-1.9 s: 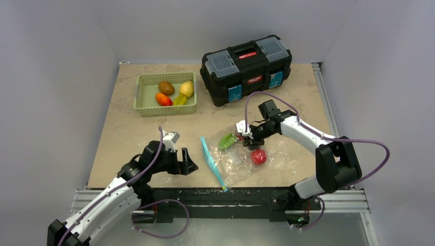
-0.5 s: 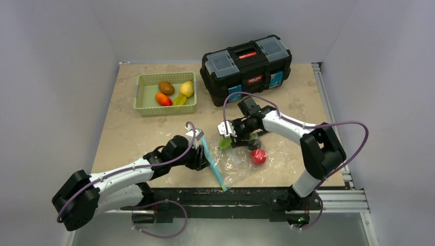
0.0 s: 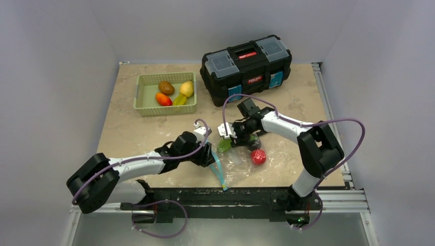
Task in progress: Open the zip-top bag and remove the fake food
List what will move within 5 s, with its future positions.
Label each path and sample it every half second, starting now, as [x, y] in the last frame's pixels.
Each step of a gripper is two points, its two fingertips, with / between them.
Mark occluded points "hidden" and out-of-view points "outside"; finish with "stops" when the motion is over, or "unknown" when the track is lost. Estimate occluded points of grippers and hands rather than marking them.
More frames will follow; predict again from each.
green fake vegetable: [225, 145] [226, 145] [226, 146] [220, 151] [219, 152] [219, 152] [216, 152] [214, 151] [212, 149] [197, 144] [186, 134]
bright red fake fruit: [258, 156] [258, 158] [256, 163] [255, 165] stops
robot's left gripper: [208, 156]/[215, 160] [213, 149]/[222, 155] [217, 147]/[227, 153] [220, 147]/[230, 153] [220, 146]/[230, 151] [218, 146]/[229, 152] [215, 148]/[225, 153] [210, 148]/[220, 153] [204, 150]/[214, 156] [188, 146]/[199, 149] [178, 138]/[189, 139]
robot's right gripper: [234, 146]/[230, 136] [233, 147]/[231, 140] [234, 148]/[232, 144] [233, 148]/[232, 145] [233, 148]/[232, 145] [233, 148]/[232, 145] [232, 149]/[230, 146] [231, 146]/[230, 143] [236, 142]/[235, 138] stops

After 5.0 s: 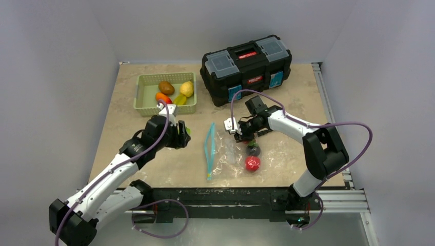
green fake vegetable: [186, 133] [177, 120] [169, 116] [164, 109] [161, 104] [160, 101] [155, 97] [149, 96] [149, 97] stops
robot's left gripper: [178, 136]/[189, 137] [172, 121]/[183, 120] [165, 113]/[176, 111] [160, 107]/[171, 104] [157, 102]/[168, 98] [156, 98]/[167, 94] [153, 93]/[163, 89] [144, 96]/[154, 91] [137, 97]/[154, 89] [136, 96]/[154, 88] [139, 101]/[157, 95]

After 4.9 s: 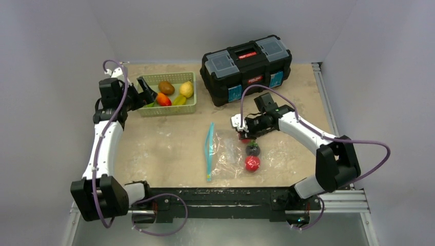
robot's left gripper: [138, 101]/[156, 94] [147, 111]/[164, 107] [158, 115]/[176, 117] [163, 116]/[179, 119] [165, 116]/[181, 119] [166, 115]/[182, 119] [168, 115]/[182, 118] [167, 114]/[180, 115] [172, 119]/[186, 123] stops
robot's right gripper: [240, 138]/[238, 133] [245, 137]/[243, 129] [249, 138]/[249, 129] [258, 138]/[259, 127] [259, 138]/[261, 127] [260, 137]/[262, 126] [260, 137]/[262, 126] [260, 137]/[262, 126] [260, 136]/[263, 125] stops

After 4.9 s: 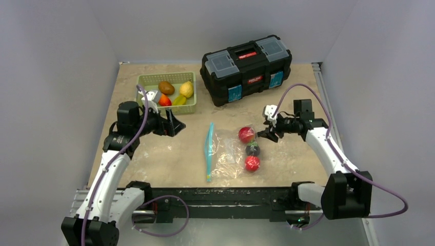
dark red fake apple: [246, 135] [246, 135] [246, 135] [240, 136] [235, 138] [233, 140] [232, 140] [231, 140] [230, 141] stops
robot's left gripper: [169, 121]/[185, 125] [171, 123]/[186, 127] [182, 129]/[192, 133] [191, 146]/[196, 147] [195, 148]/[200, 149] [186, 145]/[198, 147] [180, 140]/[196, 144] [180, 146]/[195, 148] [180, 148]/[195, 150] [182, 148]/[196, 150] [186, 153]/[197, 153]
robot's right gripper: [261, 135]/[263, 124] [260, 127]/[261, 117] [250, 135]/[250, 125] [248, 137]/[248, 134] [245, 141]/[245, 140] [244, 143]/[243, 139] [246, 140]/[244, 131] [243, 143]/[240, 133] [241, 145]/[238, 137] [240, 144]/[238, 138] [237, 145]/[235, 141]

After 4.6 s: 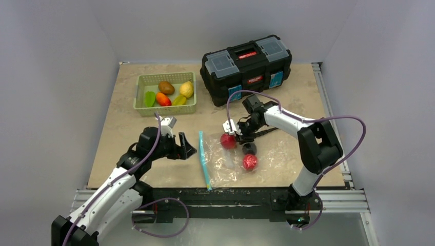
dark red fake apple: [228, 141] [226, 141] [224, 141] [222, 141] [217, 143] stops
dark purple fake fruit: [249, 149] [249, 149] [248, 148] [247, 148] [244, 144] stops
robot's left gripper: [183, 149]/[196, 150] [186, 153]/[197, 153] [187, 152]/[198, 153] [188, 153]/[198, 154] [190, 155]/[197, 156] [196, 160]/[201, 162] [199, 159]/[204, 162] [194, 160]/[199, 162] [197, 158]/[202, 161] [199, 148]/[210, 157] [199, 142]/[213, 154]
robot's right gripper: [239, 144]/[238, 139] [237, 145]/[235, 141] [236, 140]/[232, 132] [233, 142]/[229, 134] [227, 141]/[227, 140] stops

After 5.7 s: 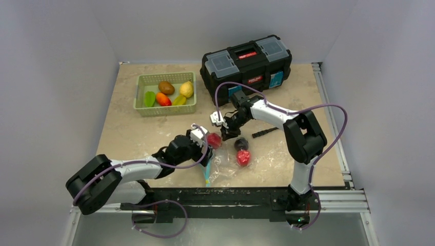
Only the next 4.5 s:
clear zip-top bag with blue seal: [226, 158] [226, 156] [226, 154] [226, 152] [228, 148] [229, 148] [230, 149] stops
robot's left gripper: [202, 143]/[215, 154] [202, 139]/[216, 150] [199, 138]/[214, 148] [198, 138]/[213, 147] [198, 138]/[213, 147] [198, 138]/[214, 146] [202, 140]/[217, 148] stops
robot's right gripper: [223, 140]/[222, 138] [220, 140]/[219, 139] [218, 141]/[218, 139] [216, 138]/[215, 134] [208, 127]/[208, 124] [211, 128]/[211, 125] [214, 134]/[214, 131] [220, 130]/[220, 126] [220, 136]/[220, 134] [221, 137]/[221, 135]

